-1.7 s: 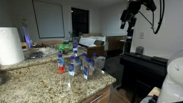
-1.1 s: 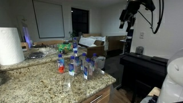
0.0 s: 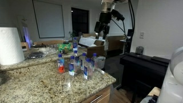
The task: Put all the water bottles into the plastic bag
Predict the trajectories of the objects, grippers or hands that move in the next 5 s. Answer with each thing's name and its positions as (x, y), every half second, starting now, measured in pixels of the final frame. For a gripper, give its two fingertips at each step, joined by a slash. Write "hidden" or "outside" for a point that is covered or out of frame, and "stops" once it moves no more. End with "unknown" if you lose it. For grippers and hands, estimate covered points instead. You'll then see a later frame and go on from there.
clear water bottle with blue cap: (88, 69) (88, 69) (88, 69) (88, 69) (88, 69) (87, 70) (86, 69) (86, 69) (86, 69) (86, 69) (85, 67)
gripper: (104, 40)/(97, 39) (101, 44)/(94, 44) (94, 51)/(86, 53) (93, 57)/(85, 59) (91, 59)/(86, 61) (89, 61)/(87, 62) (90, 61)/(87, 62) (91, 59)/(84, 61) (89, 59)/(83, 61) (88, 60)/(85, 61) (87, 58)/(84, 59)

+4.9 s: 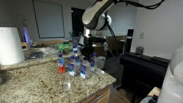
clear water bottle with blue cap: (85, 68) (84, 61) (89, 45) (100, 33) (108, 41) (107, 49) (105, 54) (103, 57) (104, 60) (105, 65) (104, 67)
gripper: (88, 59)/(85, 60) (86, 53)/(84, 54) (91, 36)/(89, 36) (105, 24)/(104, 24) (112, 35)/(111, 35) (111, 44)/(110, 44) (107, 51)/(106, 51) (106, 52)/(104, 52) (106, 54)/(104, 54) (108, 60)/(106, 60) (106, 63)/(105, 63)

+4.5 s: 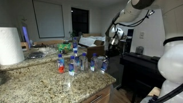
clear water bottle with blue cap: (105, 65) (105, 67) (104, 69) (104, 70) hidden hidden hidden hidden hidden hidden hidden
gripper: (108, 60)/(106, 60) (106, 63)/(105, 63) (106, 64)/(105, 64) (106, 66)/(104, 66) (106, 63)/(102, 64) (101, 53)/(98, 53) (94, 47)/(93, 46) (93, 50)/(93, 50) (95, 54)/(95, 54) (95, 56)/(95, 57) (95, 55)/(95, 56)

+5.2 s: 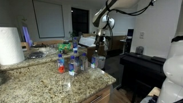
clear water bottle with blue cap: (95, 60) (103, 58) (106, 65) (104, 69) (103, 72) hidden hidden hidden hidden hidden hidden
gripper: (96, 54)/(96, 54) (104, 52)/(104, 53) (107, 60)/(105, 60) (103, 64)/(102, 65) (104, 66)/(103, 67) (105, 67)/(104, 67) (105, 64)/(102, 65) (97, 49)/(94, 50) (87, 44)/(84, 44) (84, 51)/(82, 52) (85, 53)/(83, 55)

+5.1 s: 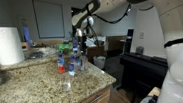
clear water bottle with blue cap: (84, 62) (84, 62) (92, 60) (100, 59) (106, 59) (106, 65) (106, 69) hidden hidden hidden hidden
gripper: (85, 53)/(83, 55) (86, 55)/(85, 56) (91, 51)/(90, 52) (106, 47)/(104, 47) (109, 55)/(108, 55) (108, 62)/(106, 62) (109, 67)/(107, 67) (111, 68)/(109, 68) (109, 67)/(106, 66) (105, 61)/(101, 60) (93, 49)/(90, 48)

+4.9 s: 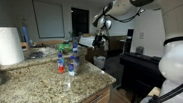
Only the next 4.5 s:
clear water bottle with blue cap: (73, 66) (73, 66) (73, 66) (73, 66) (73, 66) (75, 64) (83, 58) (100, 53) (105, 60) (103, 65)
gripper: (97, 52)/(94, 51) (83, 48)/(80, 48) (74, 53)/(71, 54) (73, 57)/(71, 58) (74, 58)/(73, 59) (74, 58)/(74, 59) (82, 52)/(82, 52) (101, 47)/(101, 47) (107, 54)/(106, 54) (106, 62)/(104, 61)

